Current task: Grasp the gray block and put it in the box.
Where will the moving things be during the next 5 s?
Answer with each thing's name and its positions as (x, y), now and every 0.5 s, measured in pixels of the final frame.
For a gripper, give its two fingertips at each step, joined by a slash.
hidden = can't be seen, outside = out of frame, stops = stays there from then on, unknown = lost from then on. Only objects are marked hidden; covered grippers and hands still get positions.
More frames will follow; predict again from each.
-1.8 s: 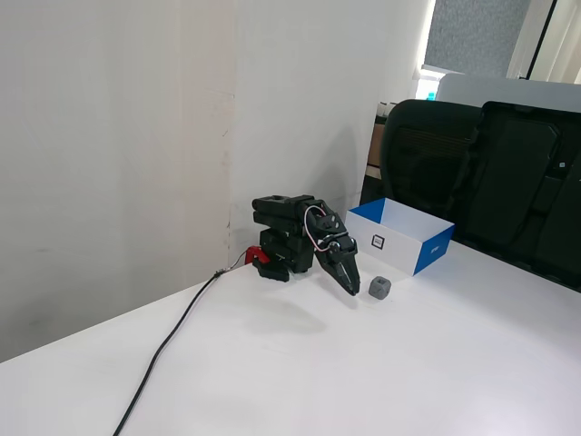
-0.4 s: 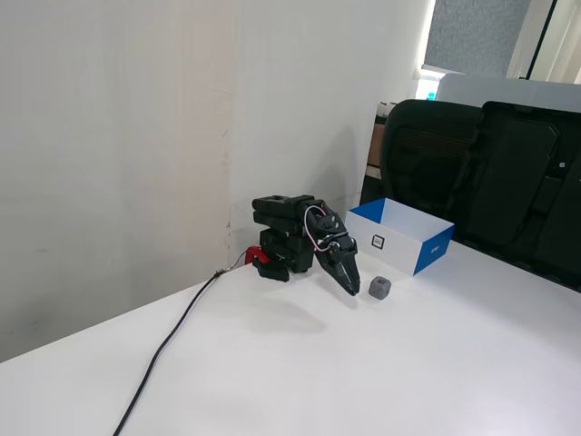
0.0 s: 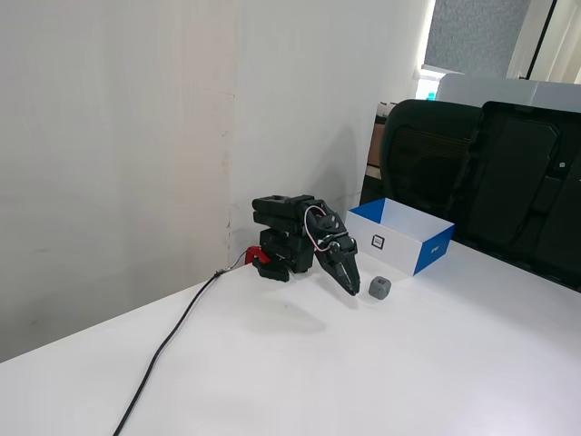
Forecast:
black robot gripper: (353, 295)/(358, 292) (353, 295)/(358, 292) (352, 290)/(357, 288) (359, 283)/(364, 282) (371, 277)/(376, 276) (375, 274)/(381, 273) (376, 276)/(388, 275) (374, 282)/(392, 280) (371, 288)/(394, 286) (372, 286)/(392, 285) (371, 290)/(389, 285)

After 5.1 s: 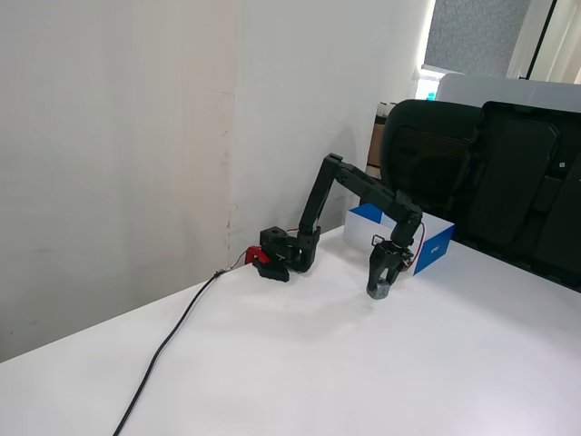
gray block: (379, 289) (391, 279) (425, 235) (407, 223) (398, 216) hidden hidden hidden hidden hidden hidden
black robot gripper: (370, 291)/(389, 285) (383, 281)/(402, 274) (418, 240)/(433, 232) (402, 227)/(413, 220) (393, 221)/(402, 214) (403, 225)/(409, 220) (424, 245)/(428, 243) (429, 267)/(435, 267) (410, 263)/(416, 262) (378, 266)/(383, 263) (353, 290)/(357, 287)

